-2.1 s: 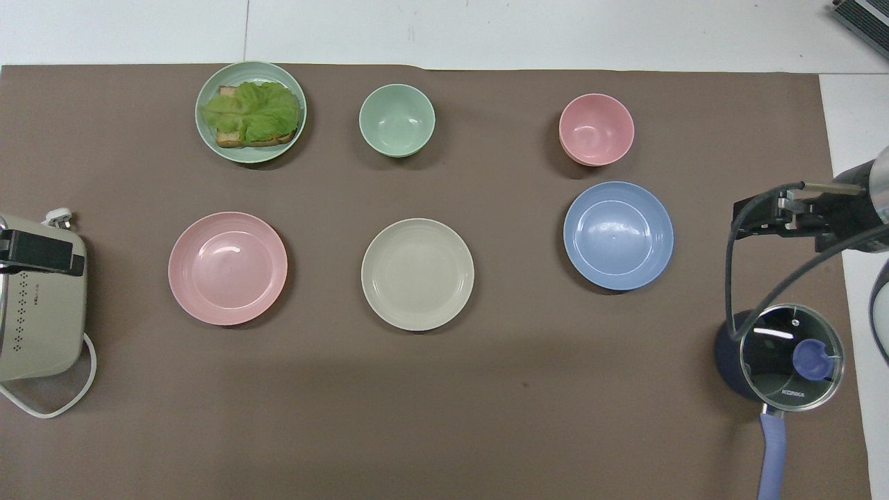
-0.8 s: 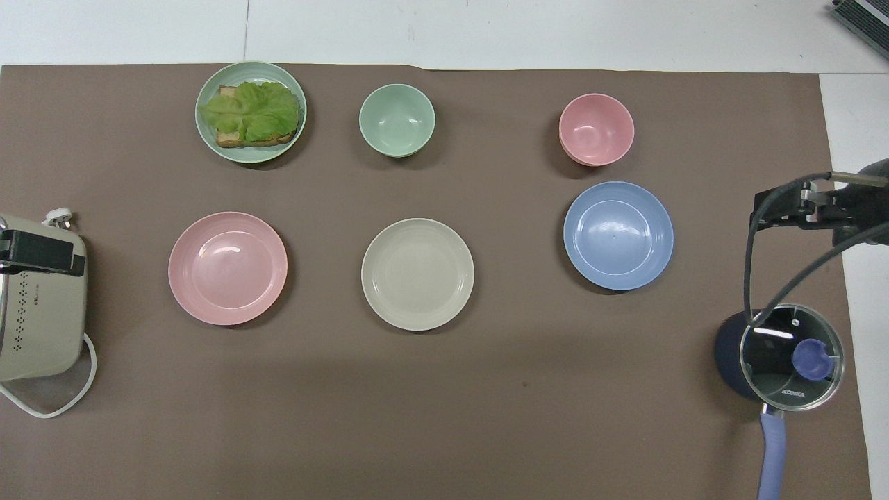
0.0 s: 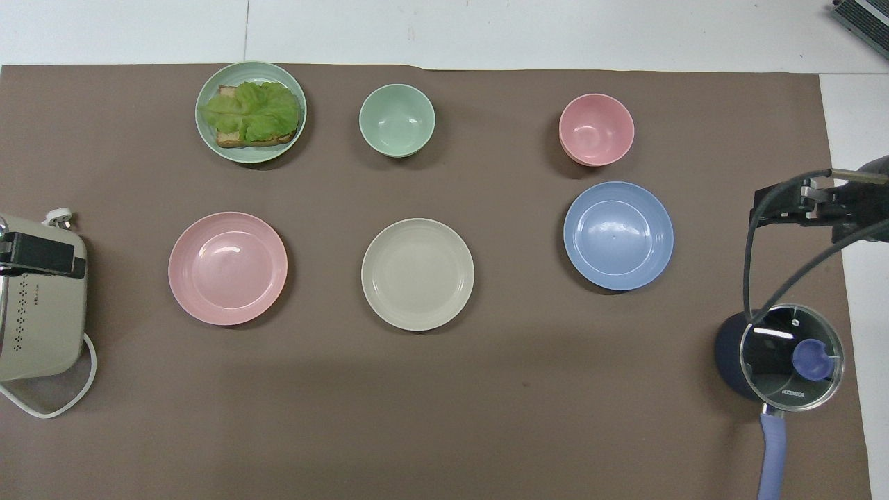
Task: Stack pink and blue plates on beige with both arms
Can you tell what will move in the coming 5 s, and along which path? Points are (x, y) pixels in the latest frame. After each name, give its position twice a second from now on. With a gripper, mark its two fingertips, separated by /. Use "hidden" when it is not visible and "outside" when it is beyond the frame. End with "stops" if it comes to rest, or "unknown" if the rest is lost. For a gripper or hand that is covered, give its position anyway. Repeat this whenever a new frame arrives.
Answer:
pink plate: (228, 268) (228, 268) (228, 268) (228, 268) (228, 268) (228, 268) (221, 256) (196, 228) (238, 226) (393, 255) (406, 266)
robot's left gripper: (74, 268)/outside (65, 259)/outside (110, 240)/(40, 246) (161, 244)/(103, 250) (194, 254)/(143, 258) (189, 258)/(159, 260) (159, 255)/(155, 255) (130, 230)/(128, 230) (231, 227)/(229, 228) (337, 262)/(334, 262) (351, 269)/(348, 270)

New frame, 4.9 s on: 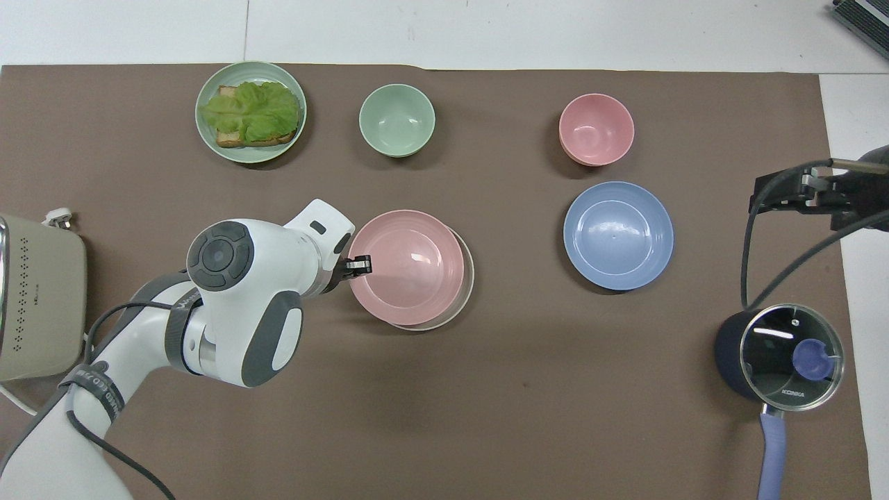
robot's left gripper: (351, 271)/(348, 271) (353, 265)/(350, 266) (353, 265)/(351, 266) (352, 265)/(349, 265) (353, 265)/(346, 266) (365, 258)/(328, 264) (304, 226)/(251, 236) (203, 237)/(144, 241) (158, 249)/(95, 251) (90, 254)/(10, 253) (66, 262)/outside
robot's right gripper: (834, 221)/(756, 206) (830, 216)/(753, 201) (830, 216)/(753, 201) (830, 214)/(754, 201) (783, 203)/(717, 193) (754, 219)/(693, 211) (729, 229)/(675, 224) (708, 226)/(659, 223) (688, 235)/(647, 233) (668, 234)/(663, 233) (678, 230)/(676, 230)

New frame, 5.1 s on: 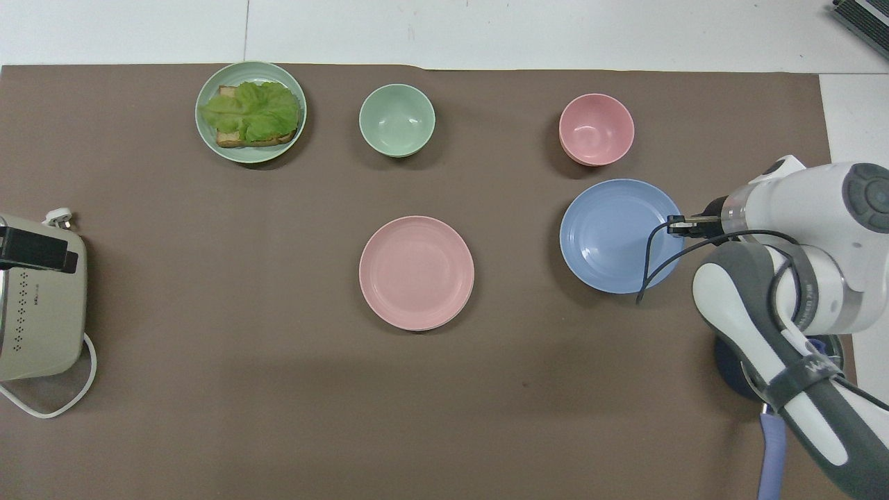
blue plate: (621, 236) (542, 238) (478, 239) (427, 266) (411, 279) (416, 276) stops
robot's right gripper: (678, 232)/(675, 232) (610, 235)/(607, 235) (513, 241)/(511, 240) (465, 264)/(462, 264) (469, 277)/(467, 277) (470, 274)/(464, 274) (489, 263)/(446, 258) (563, 232)/(509, 218) (732, 232)/(669, 211) (847, 238)/(770, 219) (864, 238)/(781, 223)

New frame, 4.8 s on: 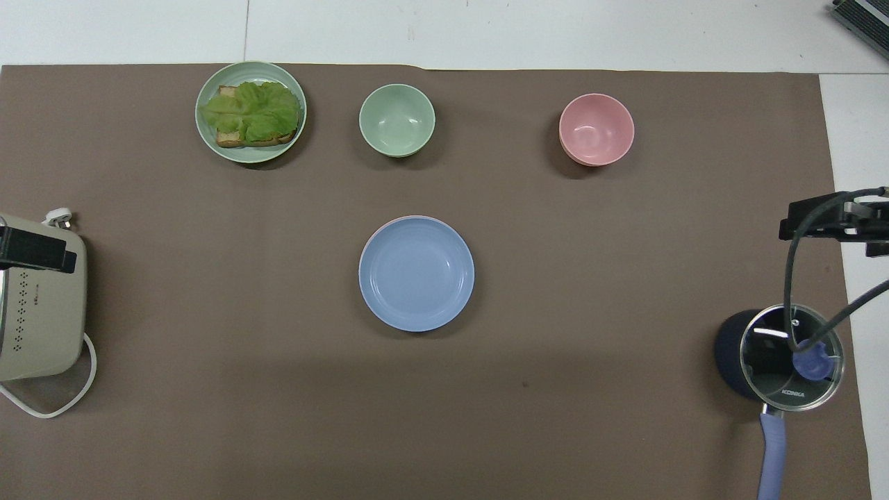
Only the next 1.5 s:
robot's right gripper: (867, 246)/(786, 230) (844, 232)/(761, 220) (844, 235)/(762, 223) (843, 249)/(760, 238)

